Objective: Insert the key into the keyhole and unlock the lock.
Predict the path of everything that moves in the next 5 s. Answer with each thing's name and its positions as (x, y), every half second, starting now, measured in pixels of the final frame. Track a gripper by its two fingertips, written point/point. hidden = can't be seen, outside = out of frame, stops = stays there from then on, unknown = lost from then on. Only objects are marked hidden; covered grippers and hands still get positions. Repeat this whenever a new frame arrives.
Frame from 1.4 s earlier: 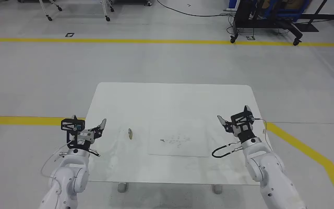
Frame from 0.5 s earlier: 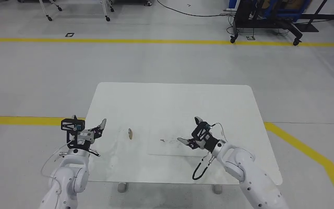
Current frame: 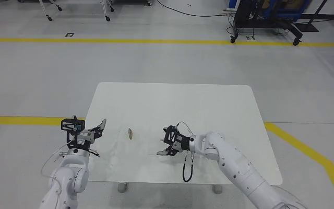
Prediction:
robot's left gripper: (74, 116)/(108, 120) (74, 116)/(108, 120) (74, 116)/(108, 120) (76, 116)/(110, 121) (125, 110)/(151, 129) (134, 115)/(154, 135) (140, 117)/(157, 139) (130, 104)/(151, 123) (104, 101)/(132, 114) (103, 101)/(132, 114) (107, 102)/(133, 115)
robot's right gripper: (157, 156)/(165, 129) (160, 145)/(163, 135) (160, 138)/(160, 138) (160, 139)/(160, 139) (160, 139)/(160, 139) (160, 139)/(160, 139) (162, 135)/(162, 135) (163, 132)/(163, 132) (163, 132)/(163, 132) (163, 132)/(163, 132) (165, 129)/(165, 129)

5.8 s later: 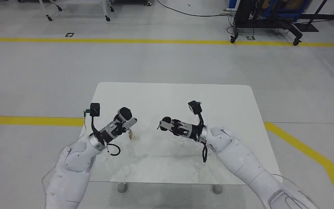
small silver key: (159, 126) (159, 125) (156, 124) (155, 122) (155, 120) (152, 116) (149, 119) (156, 132) (159, 137) (160, 137) (168, 126)
robot's left gripper: (129, 110)/(135, 121) (142, 115)/(140, 124) (150, 118)/(151, 127) (154, 119)/(155, 124) (155, 122)/(155, 122) (152, 119)/(152, 119) (147, 117)/(148, 117) (155, 136)/(155, 136) (158, 139)/(158, 139) (158, 139)/(158, 139) (132, 121)/(145, 133)
robot's right gripper: (160, 123)/(160, 123) (161, 121)/(161, 120) (156, 120)/(156, 120) (154, 119)/(154, 119) (154, 118)/(154, 118) (157, 118)/(156, 116) (163, 121)/(159, 116) (162, 138)/(163, 132) (159, 139)/(160, 136) (159, 138)/(159, 137) (175, 120)/(175, 120)

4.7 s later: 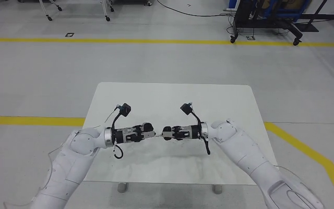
small silver key: (160, 135) (173, 121) (176, 118) (176, 118) (176, 118) (173, 118) (167, 117) (163, 115) (160, 113) (159, 115) (156, 116)
brass padlock: hidden (130, 134) (130, 134) (131, 134) (134, 127) (139, 122) (145, 120) (148, 114) (150, 110) (149, 110) (148, 108)
robot's left gripper: (153, 129)/(155, 134) (118, 126)/(141, 139) (121, 129)/(139, 137) (128, 129)/(135, 132) (131, 130)/(131, 130) (134, 116)/(135, 116) (148, 109)/(148, 109) (150, 110)/(150, 110) (152, 106)/(152, 106) (150, 104)/(150, 104) (149, 105)/(148, 104)
robot's right gripper: (162, 134)/(162, 134) (178, 116)/(178, 116) (178, 116)/(178, 116) (178, 116)/(178, 116) (178, 116)/(178, 116) (178, 116)/(178, 116) (166, 114)/(166, 114) (164, 111)/(164, 111) (161, 113)/(161, 113) (161, 114)/(161, 114) (156, 116)/(156, 116)

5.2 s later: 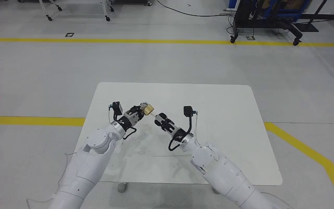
small silver key: (154, 116) (155, 114) (155, 114) (154, 114) (153, 114) (154, 117) (156, 117) (157, 116) (154, 118) (150, 125) (160, 133)
brass padlock: (147, 108) (148, 109) (149, 109) (149, 109) (149, 109) (150, 111) (152, 111) (153, 112) (151, 112) (150, 116) (159, 126)
robot's left gripper: (148, 104)/(147, 104) (149, 105)/(149, 104) (150, 106)/(150, 105) (149, 105)/(149, 104) (150, 104)/(150, 104) (152, 106)/(152, 106) (154, 107)/(154, 107) (152, 106)/(152, 106) (148, 103)/(148, 103) (149, 105)/(149, 105) (164, 120)/(164, 120)
robot's right gripper: (156, 115)/(156, 115) (157, 113)/(158, 113) (157, 112)/(157, 112) (156, 108)/(161, 113) (161, 112)/(155, 128) (155, 118)/(153, 123) (155, 117)/(155, 118) (158, 116)/(158, 116) (159, 115)/(159, 115) (183, 99)/(171, 112) (227, 95)/(208, 103)

